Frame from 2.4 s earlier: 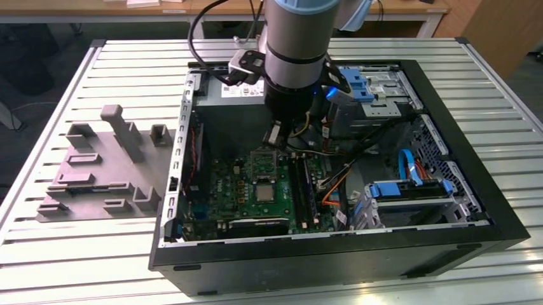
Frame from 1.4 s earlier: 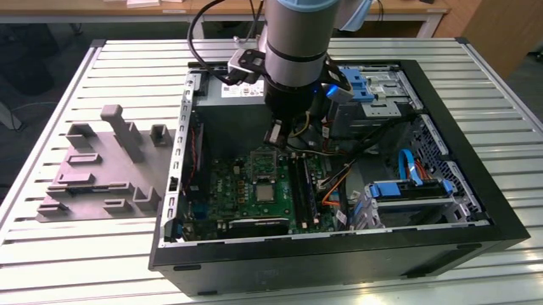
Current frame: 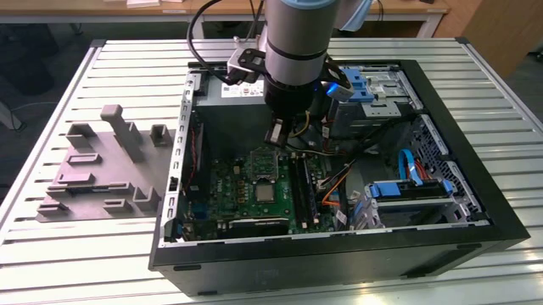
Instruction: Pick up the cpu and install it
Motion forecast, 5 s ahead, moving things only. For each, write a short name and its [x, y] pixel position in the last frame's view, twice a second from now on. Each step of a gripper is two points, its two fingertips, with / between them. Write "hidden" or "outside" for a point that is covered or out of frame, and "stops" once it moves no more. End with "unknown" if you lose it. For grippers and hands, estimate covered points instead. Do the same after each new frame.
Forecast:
gripper: [282, 147]/[282, 147] [282, 149]/[282, 149] [282, 151]/[282, 151] [282, 152]/[282, 153] [282, 154]/[282, 154] [281, 155]/[281, 155] [282, 156]/[281, 156] [282, 156]/[282, 157] stops

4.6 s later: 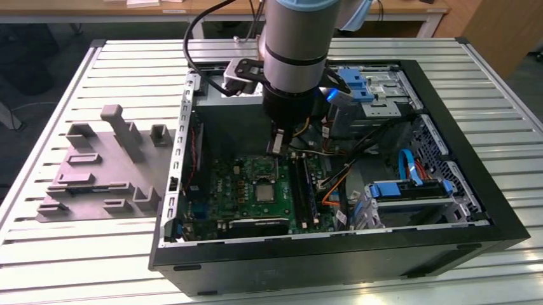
metal CPU socket cover: [264, 169] [264, 170] [264, 170] [264, 171] [264, 171] [264, 172] [264, 175] [264, 179] [264, 186] [265, 192] [265, 193]
gripper: [282, 158]/[282, 159] [282, 161]/[282, 161] [282, 161]/[282, 162] [282, 162]/[282, 162] [282, 163]/[282, 163] [282, 164]/[282, 164] [282, 165]/[282, 165] [281, 166]/[281, 167] [280, 169]/[280, 170] [279, 173]/[279, 173] [279, 174]/[279, 174]

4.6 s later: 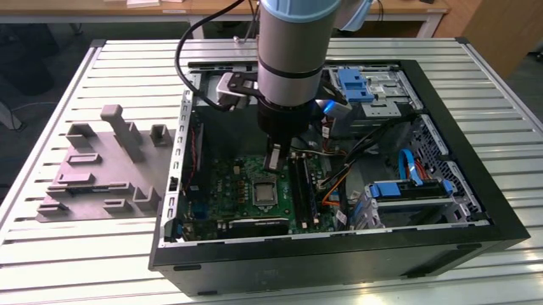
gripper: [279, 173]/[279, 173] [279, 174]/[279, 174] [279, 174]/[279, 174] [279, 174]/[279, 174] [279, 172]/[279, 172] [279, 172]/[279, 172] [279, 172]/[279, 172] [283, 171]/[282, 172] [286, 168]/[286, 168] [288, 165]/[288, 165] [289, 164]/[289, 164]

